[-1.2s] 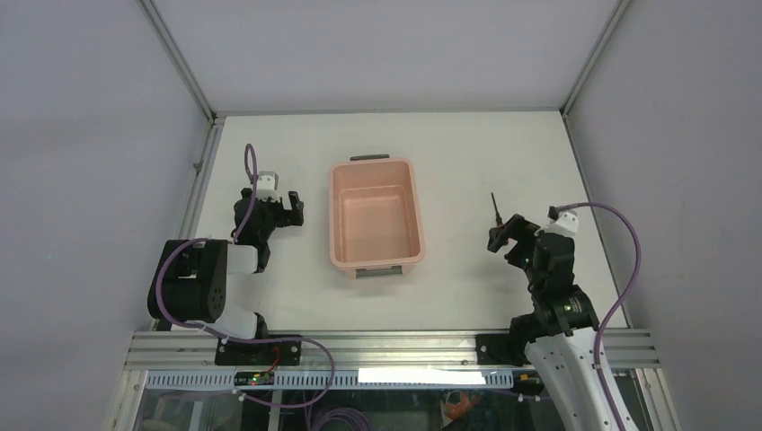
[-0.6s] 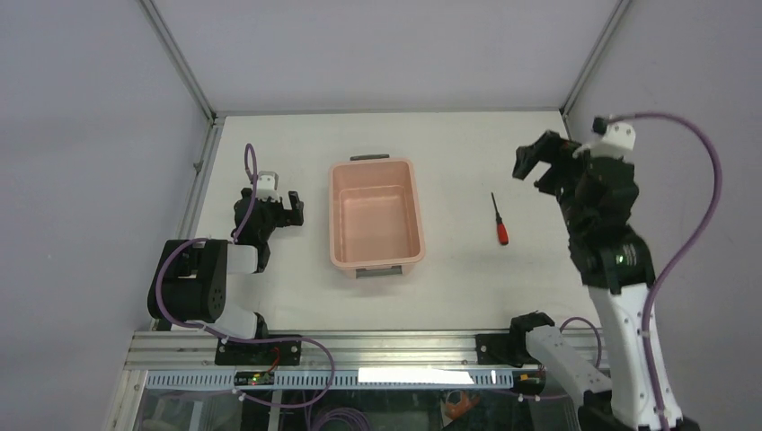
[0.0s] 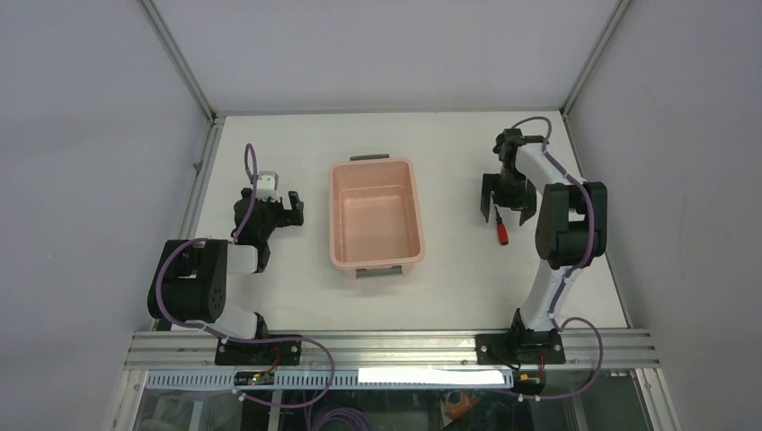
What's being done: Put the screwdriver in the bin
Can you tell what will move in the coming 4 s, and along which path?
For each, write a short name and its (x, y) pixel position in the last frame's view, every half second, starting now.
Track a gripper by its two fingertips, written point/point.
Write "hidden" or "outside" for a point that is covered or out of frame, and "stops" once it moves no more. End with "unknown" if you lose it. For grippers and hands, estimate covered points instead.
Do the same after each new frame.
red-handled screwdriver: (499, 220) (502, 220) (468, 197) (384, 184) (376, 217) (380, 231) stops
robot's right gripper: (490, 220)/(520, 222) (505, 229)/(507, 229) (508, 196)/(511, 196) (384, 191)/(388, 190) (377, 236)/(381, 235) (374, 241)/(389, 238) (361, 207)/(398, 199) (450, 184)/(488, 187) (474, 229)/(508, 235)

